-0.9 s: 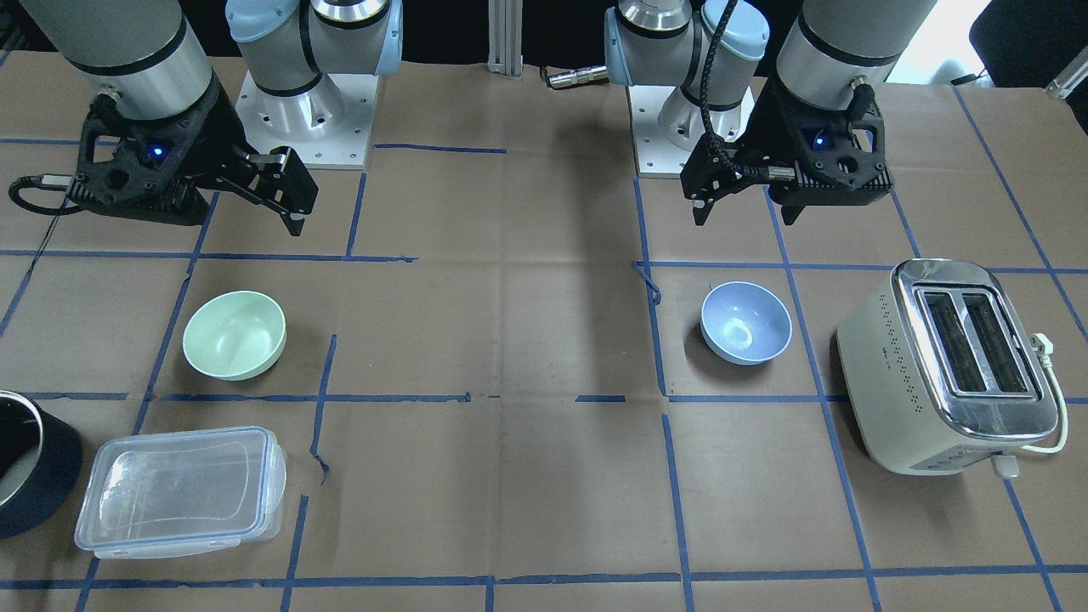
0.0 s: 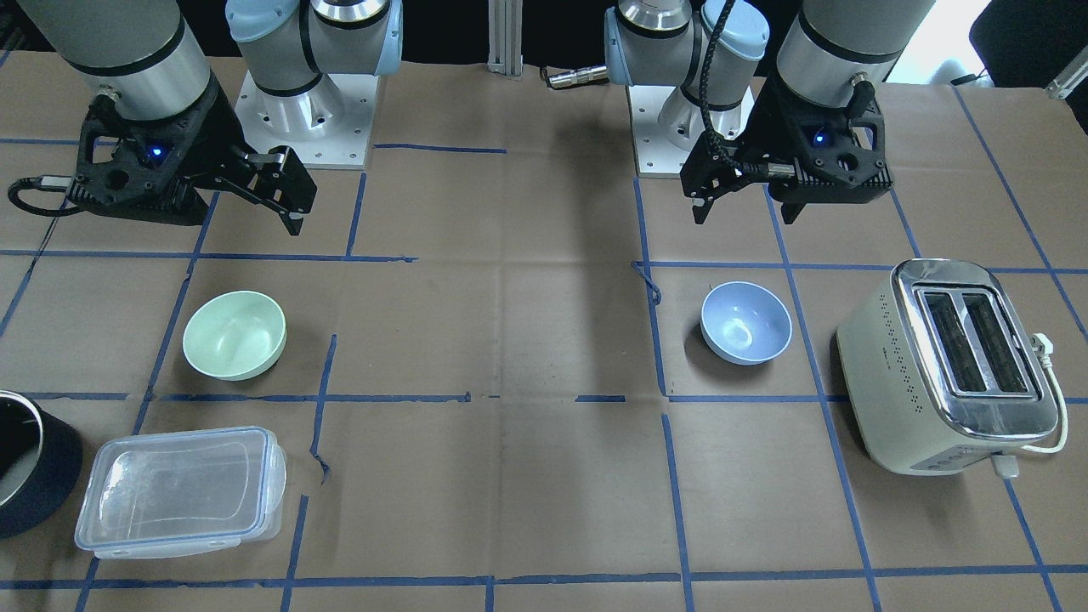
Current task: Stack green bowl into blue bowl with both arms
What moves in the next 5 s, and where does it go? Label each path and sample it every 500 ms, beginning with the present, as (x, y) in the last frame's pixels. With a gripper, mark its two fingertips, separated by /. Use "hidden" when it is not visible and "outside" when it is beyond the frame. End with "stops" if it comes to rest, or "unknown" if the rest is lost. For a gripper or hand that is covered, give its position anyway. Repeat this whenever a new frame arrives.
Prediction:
green bowl: (235, 335) (235, 335) (235, 335) (235, 335) (235, 335) (235, 335) (235, 335) (222, 320) (206, 301) (190, 281) (168, 253)
blue bowl: (746, 323) (746, 323) (746, 323) (746, 323) (746, 323) (739, 328) (700, 355) (639, 368) (571, 378) (507, 388) (507, 388)
robot's left gripper: (784, 218)/(703, 216) (779, 232)/(703, 226) (759, 289)/(696, 284) (734, 320)/(678, 314) (724, 330)/(680, 325) (710, 330)/(707, 330) (666, 344)/(663, 344) (527, 367)/(524, 366) (473, 367)/(470, 366) (472, 365)/(458, 359) (507, 342)/(452, 323)
robot's right gripper: (282, 226)/(195, 218) (204, 219)/(121, 216) (169, 225)/(91, 225) (184, 263)/(110, 264) (207, 305)/(141, 305) (226, 308)/(164, 309) (225, 309)/(174, 310) (205, 313)/(194, 313) (177, 310)/(175, 310) (134, 273)/(131, 273) (117, 251)/(114, 251)

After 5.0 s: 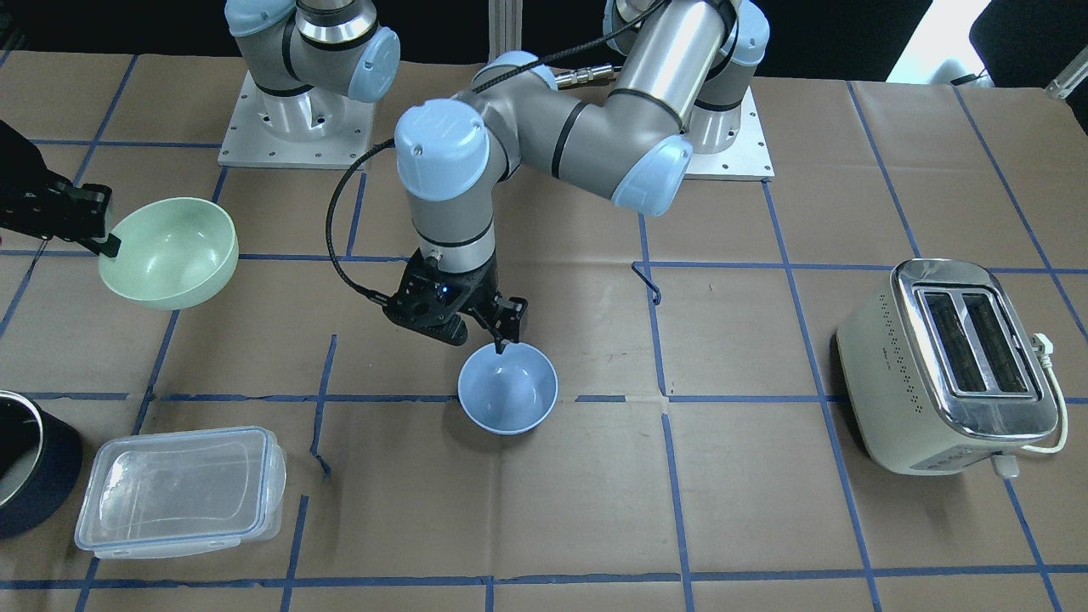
green bowl: (168, 253) (279, 280) (391, 306) (502, 332) (517, 349) (516, 362) (511, 373) (507, 382) stops
robot's left gripper: (507, 342)/(452, 323) (620, 273)/(545, 258) (707, 232)/(627, 225) (745, 221)/(664, 217) (749, 229)/(667, 226) (747, 232)/(666, 228) (748, 231)/(667, 228) (749, 231)/(668, 228) (750, 231)/(668, 228) (750, 229)/(668, 226) (753, 219)/(672, 216)
robot's right gripper: (117, 251)/(114, 251) (187, 267)/(184, 267) (338, 310)/(335, 309) (454, 320)/(451, 319) (473, 340)/(470, 340) (467, 351)/(465, 350) (477, 364)/(454, 359) (476, 366)/(414, 350) (373, 295)/(297, 282) (311, 221)/(229, 211) (305, 208)/(222, 197)

